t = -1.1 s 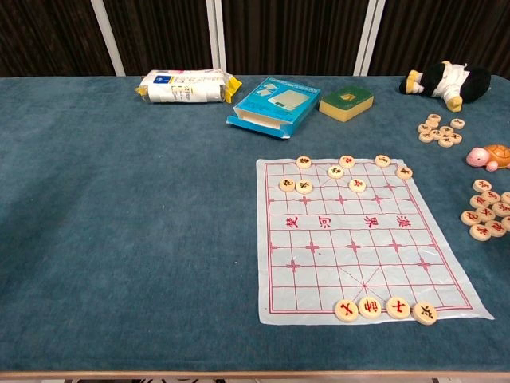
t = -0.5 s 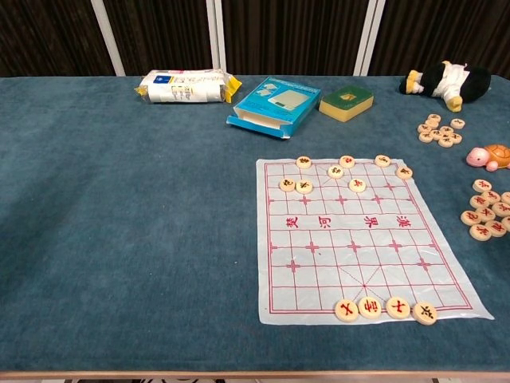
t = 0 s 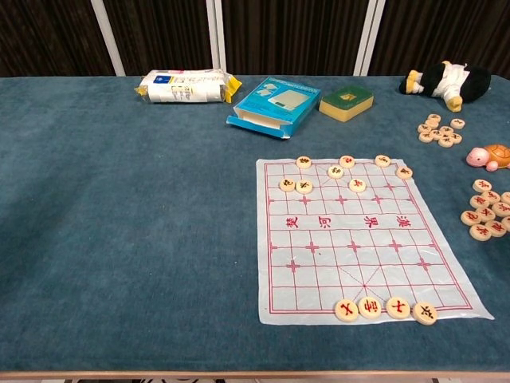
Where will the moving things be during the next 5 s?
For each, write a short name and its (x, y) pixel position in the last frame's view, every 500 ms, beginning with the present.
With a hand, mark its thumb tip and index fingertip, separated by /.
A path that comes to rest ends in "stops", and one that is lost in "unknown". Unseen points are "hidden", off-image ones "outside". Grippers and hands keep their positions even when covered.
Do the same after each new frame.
five-fingered robot hand: outside outside (394, 145)/(380, 108) (371, 161)/(363, 132) (364, 180)/(359, 157) (366, 189)/(362, 168) (363, 193)/(361, 176) (361, 194)/(359, 177) (355, 195)/(355, 178) (355, 192)/(356, 176) (355, 188)/(356, 172)

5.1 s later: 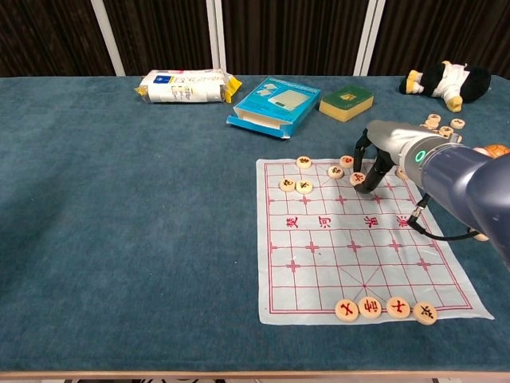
round wooden Chinese chess piece with red character: (358, 179) (363, 173) (368, 173) (375, 176) (382, 180) (384, 180) (387, 181) stops
five-fingered robot hand: (355, 188)/(356, 171) (361, 181)/(362, 165) (366, 181)/(367, 165) (372, 184)/(374, 168) (379, 188)/(381, 172) (382, 188)/(383, 172) (385, 189)/(386, 173) (386, 191)/(386, 175) (387, 178)/(384, 159) (388, 148)/(382, 125) outside

